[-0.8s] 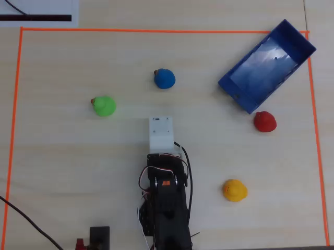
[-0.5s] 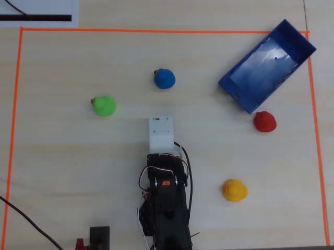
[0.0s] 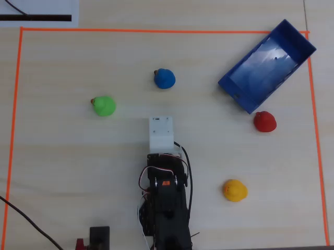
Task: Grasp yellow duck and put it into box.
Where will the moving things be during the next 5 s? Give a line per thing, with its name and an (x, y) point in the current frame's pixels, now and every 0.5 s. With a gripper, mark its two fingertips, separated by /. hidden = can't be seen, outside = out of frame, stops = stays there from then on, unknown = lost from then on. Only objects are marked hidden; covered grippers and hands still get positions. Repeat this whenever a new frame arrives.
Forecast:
gripper: (163, 155)/(161, 155) (163, 155)/(161, 155) (163, 155)/(161, 155) (163, 155)/(161, 155) (162, 155)/(160, 155) (177, 115)/(177, 115) (280, 147)/(279, 137) (244, 204)/(247, 177) (237, 218)/(240, 185) (232, 212)/(233, 181) (230, 208)/(229, 181)

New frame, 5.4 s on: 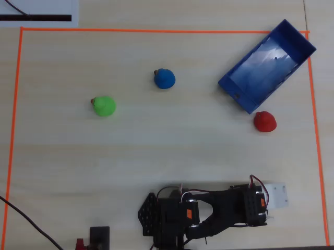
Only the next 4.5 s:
yellow duck: hidden (289, 165) (276, 105) (268, 58) (271, 59) stops
gripper: (235, 206)/(235, 201) (278, 164)/(278, 159) (258, 69)/(256, 65) (258, 68)/(256, 64) (273, 68)/(264, 52) (296, 52)/(296, 50) (179, 99)/(179, 99) (165, 150)/(165, 150) (163, 154)/(163, 154) (163, 155)/(163, 155)

